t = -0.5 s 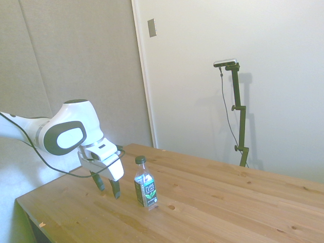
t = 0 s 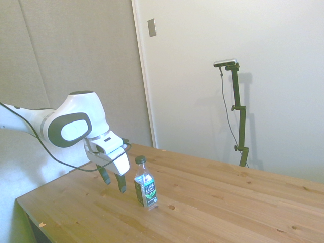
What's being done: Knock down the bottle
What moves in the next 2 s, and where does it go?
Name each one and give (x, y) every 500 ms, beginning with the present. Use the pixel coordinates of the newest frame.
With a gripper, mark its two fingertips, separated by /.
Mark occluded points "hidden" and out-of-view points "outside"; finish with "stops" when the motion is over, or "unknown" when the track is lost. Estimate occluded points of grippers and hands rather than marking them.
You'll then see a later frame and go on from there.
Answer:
clear tea bottle with green label: (145, 186) (145, 186) (145, 186) (146, 184) (156, 179)
gripper: (122, 189)/(109, 182) (126, 176)/(115, 168) (128, 171)/(125, 169) (138, 165)/(138, 165) (159, 158)/(159, 158)

